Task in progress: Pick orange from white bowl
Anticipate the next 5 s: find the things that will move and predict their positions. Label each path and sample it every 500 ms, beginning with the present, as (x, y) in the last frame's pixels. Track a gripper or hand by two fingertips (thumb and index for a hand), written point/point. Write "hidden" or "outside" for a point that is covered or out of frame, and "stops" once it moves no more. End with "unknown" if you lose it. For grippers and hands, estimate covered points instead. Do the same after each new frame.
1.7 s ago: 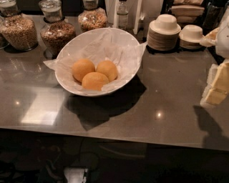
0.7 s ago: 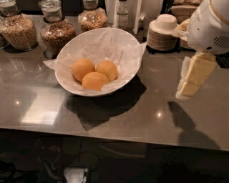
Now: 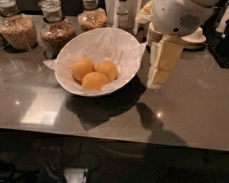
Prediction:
robot gripper: (154, 87)/(138, 20) (143, 85)/(125, 19) (133, 84)/(112, 19) (117, 79)/(100, 17) (95, 74)/(85, 22) (87, 77)/(82, 32) (87, 77)/(87, 35) (92, 73)/(92, 33) (95, 71)/(94, 30) (101, 66)/(89, 26) (108, 59)/(86, 20)

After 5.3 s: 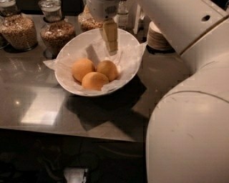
orange: (83, 70) (83, 70) (83, 70) (83, 70) (83, 70) (83, 70) (83, 70) (82, 70) (83, 69) (85, 68) (87, 67)
robot gripper: (113, 54)/(86, 15) (111, 59)/(85, 21) (113, 67)/(88, 30) (113, 73)/(91, 36) (111, 72)/(92, 44) (109, 73)/(93, 51) (109, 78)/(88, 53) (109, 80)/(91, 61) (109, 79)/(94, 64) (111, 78)/(97, 63) (112, 78)/(101, 61)

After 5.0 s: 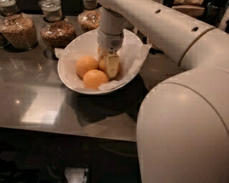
robot gripper: (112, 78)/(101, 61) (124, 76)/(110, 47) (128, 76)/(113, 43) (125, 76)/(109, 39) (121, 74)/(103, 35) (112, 75)/(92, 40) (104, 76)/(82, 44) (107, 78)/(87, 49) (108, 73)/(93, 44) (114, 67)/(102, 36) (117, 69)/(105, 37)

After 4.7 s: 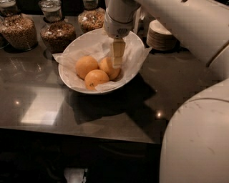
orange: (110, 68) (109, 68) (109, 68) (109, 68) (109, 69) (108, 70) (107, 71) stops
orange: (87, 67) (87, 67) (87, 67) (87, 67) (86, 68) (84, 68) (82, 68) (81, 69) stops
orange: (97, 81) (97, 81) (97, 81) (97, 81) (96, 81) (93, 81) (92, 81) stops
glass jar of brown cereal: (57, 30) (57, 30) (57, 30) (57, 30) (57, 30) (57, 30) (56, 20) (56, 11) hidden hidden hidden
robot gripper: (117, 67)/(104, 35) (117, 70)/(105, 38) (117, 73)/(104, 41) (117, 76)/(103, 44) (114, 78)/(101, 51) (110, 79)/(98, 61) (108, 80)/(96, 64) (107, 79)/(95, 65) stops
human hand on the left: outside outside outside outside outside (68, 13)/(41, 27) (67, 7)/(44, 16) (66, 1)/(47, 5) outside outside outside

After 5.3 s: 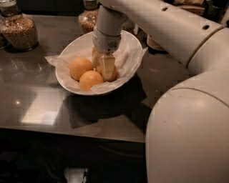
orange: (107, 71) (106, 70) (106, 67) (104, 63) (106, 68) stops
robot gripper: (108, 79)/(95, 66) (107, 77)/(95, 63) (107, 72)/(98, 55) (105, 53)/(102, 51) (107, 48)/(104, 46) (106, 50)/(103, 48) (105, 52)/(102, 50) (117, 59)/(99, 36) (126, 61)/(96, 23) (125, 64)/(96, 30) (119, 68)/(97, 41)

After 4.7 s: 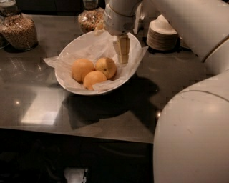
orange: (106, 68) (106, 68) (106, 68) (106, 68) (106, 68) (105, 68) (105, 68) (104, 65) (104, 58) (112, 45) (118, 37)
robot gripper: (123, 66)/(97, 33) (117, 70)/(97, 44) (115, 74)/(96, 52) (114, 78)/(95, 58) (112, 81)/(94, 62) (110, 81)/(94, 62) (108, 80)/(94, 62) (107, 78)/(93, 59) (106, 72)/(92, 51) (113, 61)/(100, 36) (117, 55)/(106, 26)

